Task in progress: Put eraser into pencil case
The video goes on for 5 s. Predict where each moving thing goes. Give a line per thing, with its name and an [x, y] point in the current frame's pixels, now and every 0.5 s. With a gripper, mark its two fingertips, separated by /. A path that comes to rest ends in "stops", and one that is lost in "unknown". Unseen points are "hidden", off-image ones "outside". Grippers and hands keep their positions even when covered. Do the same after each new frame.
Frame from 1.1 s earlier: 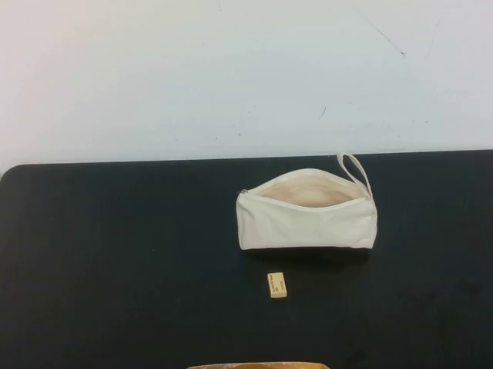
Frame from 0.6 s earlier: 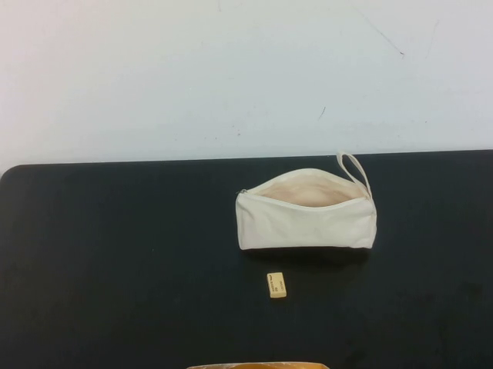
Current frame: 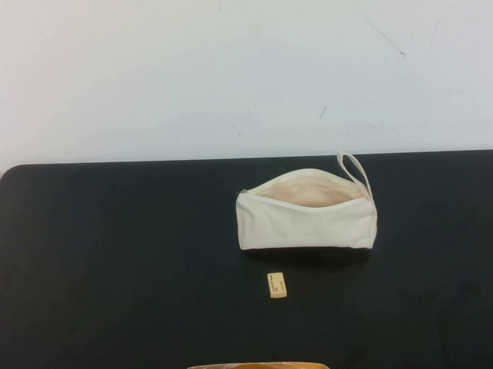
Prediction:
robot's right gripper: outside outside outside outside outside [411, 293]/[411, 293] [266, 289]/[266, 289] [225, 288]/[225, 288] [274, 296]/[293, 279] [263, 304]/[286, 289] [260, 293]/[276, 284]

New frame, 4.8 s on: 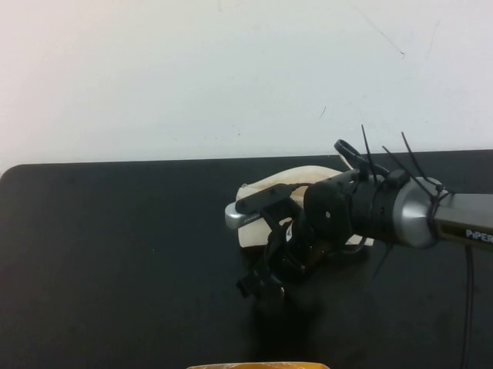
robot's right gripper: [257, 292]/[280, 279] [256, 286]/[267, 279] [287, 168]/[298, 156] [311, 169]/[336, 154] [370, 55]/[372, 54] [473, 132]/[473, 132] [491, 331]/[491, 331] outside outside outside outside

